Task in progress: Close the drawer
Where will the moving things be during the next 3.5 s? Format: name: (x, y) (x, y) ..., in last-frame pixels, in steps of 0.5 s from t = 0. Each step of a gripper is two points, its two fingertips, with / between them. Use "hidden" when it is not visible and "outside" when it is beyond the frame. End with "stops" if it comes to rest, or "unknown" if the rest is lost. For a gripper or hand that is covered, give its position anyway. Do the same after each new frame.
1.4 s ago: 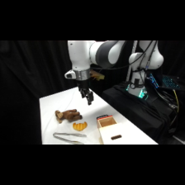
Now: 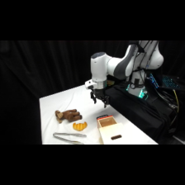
wooden drawer with red front: (108, 125) (108, 125) (108, 126) (111, 130) (117, 138) (119, 143) stops
wooden box: (114, 138) (114, 138) (116, 139) (119, 141) (123, 143) stops
toy croissant: (80, 126) (80, 126) (80, 127) (81, 128) (82, 130) (82, 129) stops
robot gripper: (95, 103)/(105, 108) (98, 109)/(110, 111) (101, 116)/(113, 116) (103, 124)/(117, 122) (110, 132)/(125, 129) (115, 135)/(131, 132) (110, 130)/(125, 127) (104, 125)/(119, 122)

